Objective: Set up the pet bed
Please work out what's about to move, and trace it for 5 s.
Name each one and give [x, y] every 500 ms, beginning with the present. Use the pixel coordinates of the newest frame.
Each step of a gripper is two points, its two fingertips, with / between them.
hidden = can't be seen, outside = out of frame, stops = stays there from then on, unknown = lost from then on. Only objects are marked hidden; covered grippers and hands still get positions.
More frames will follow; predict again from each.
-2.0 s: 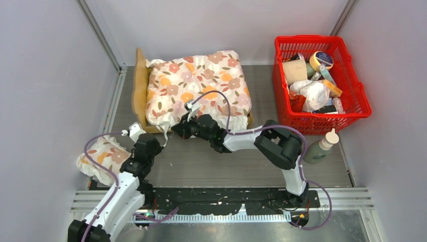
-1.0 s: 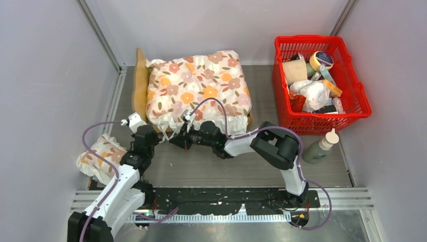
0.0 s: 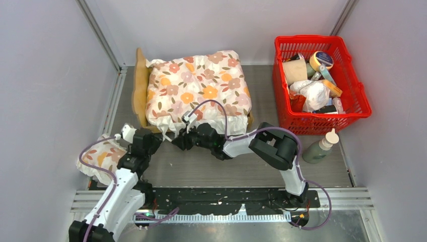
robot's left gripper: [155, 141]/[159, 136] [160, 152]/[161, 144] [159, 148]/[159, 141] [160, 145]/[159, 138] [161, 141]/[161, 138] [159, 140]/[159, 140] [158, 142]/[158, 142] [159, 142]/[159, 142] [153, 143]/[153, 143] [157, 137]/[157, 137] [159, 133]/[159, 133]
robot's right gripper: [172, 142]/[176, 139] [176, 138]/[179, 135] [186, 140]/[189, 137] [190, 143]/[193, 140] [189, 142]/[193, 139] [190, 141]/[193, 138] [188, 140]/[191, 137] [185, 142]/[188, 139] [183, 138]/[186, 135] [182, 137]/[185, 135] [183, 131]/[186, 129]

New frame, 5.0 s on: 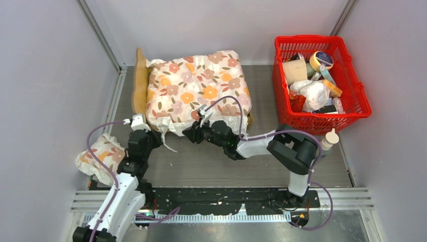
robot's right gripper: [183, 132]/[186, 129] [180, 134]/[182, 132] [174, 134]/[176, 132] [168, 136]/[170, 133] [175, 138]/[180, 135] [168, 141]/[172, 138] [162, 136]/[167, 133] [165, 133]/[166, 132] [159, 134]/[159, 133] stops

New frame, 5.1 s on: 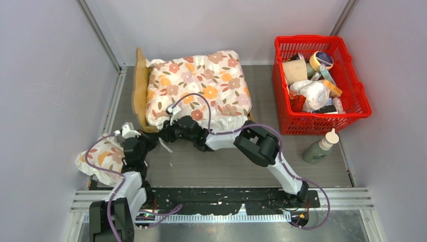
robot's left gripper: [156, 133]/[156, 133] [157, 134]/[157, 134] [158, 134]/[158, 134] [158, 133]/[158, 133] [159, 133]/[159, 133] [159, 133]/[159, 133] [159, 134]/[159, 134] [159, 133]/[159, 133] [155, 133]/[159, 130] [154, 141]/[156, 138] [157, 141]/[161, 138]
robot's right gripper: [158, 135]/[160, 133] [166, 140]/[170, 137] [172, 141]/[174, 135] [171, 148]/[170, 141] [171, 143]/[169, 137] [170, 139]/[168, 134] [167, 139]/[166, 133] [166, 135]/[166, 133] [167, 132]/[167, 132] [169, 131]/[169, 131] [166, 124]/[166, 123]

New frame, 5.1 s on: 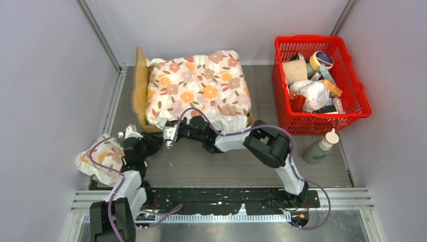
robot's left gripper: [158, 141]/[162, 138] [154, 135]/[159, 132] [161, 139]/[166, 136] [166, 137]/[166, 137] [154, 140]/[154, 140] [154, 140]/[154, 140] [150, 138]/[150, 138] [148, 138]/[149, 137] [135, 136]/[140, 129] [114, 116]/[126, 105] [102, 159]/[109, 143]
robot's right gripper: [166, 122]/[166, 122] [167, 120]/[167, 120] [167, 121]/[167, 120] [166, 120]/[166, 120] [173, 114]/[173, 114] [181, 113]/[182, 113] [186, 116]/[186, 116] [182, 121]/[183, 121] [181, 142]/[188, 130] [164, 114]/[172, 101] [158, 135]/[159, 132]

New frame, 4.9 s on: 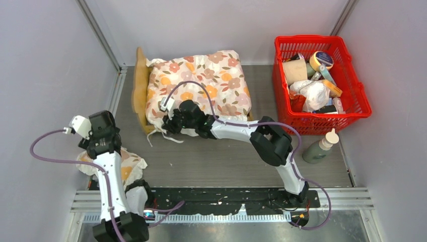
small floral pillow: [111, 166] [111, 166] [110, 166] [109, 166] [105, 115] [137, 77] [159, 70] [162, 80] [161, 84] stops
robot's left gripper: [100, 147]/[108, 133] [105, 164]/[112, 148] [111, 166]/[119, 149] [115, 163]/[115, 162] [101, 121]/[101, 121] [141, 79]/[141, 79] [162, 74]/[162, 74] [160, 77]/[161, 77] [156, 81]/[176, 74] [176, 110]/[191, 119] [168, 119]/[183, 132]
robot's right gripper: [162, 128]/[164, 125] [164, 147]/[168, 138] [195, 116]/[206, 106] [197, 120]/[207, 110] [214, 122]/[232, 108] [240, 129]/[259, 120] [243, 134]/[262, 124] [239, 134]/[258, 124] [246, 129]/[267, 122] [268, 125]/[289, 122] [270, 124]/[290, 123]

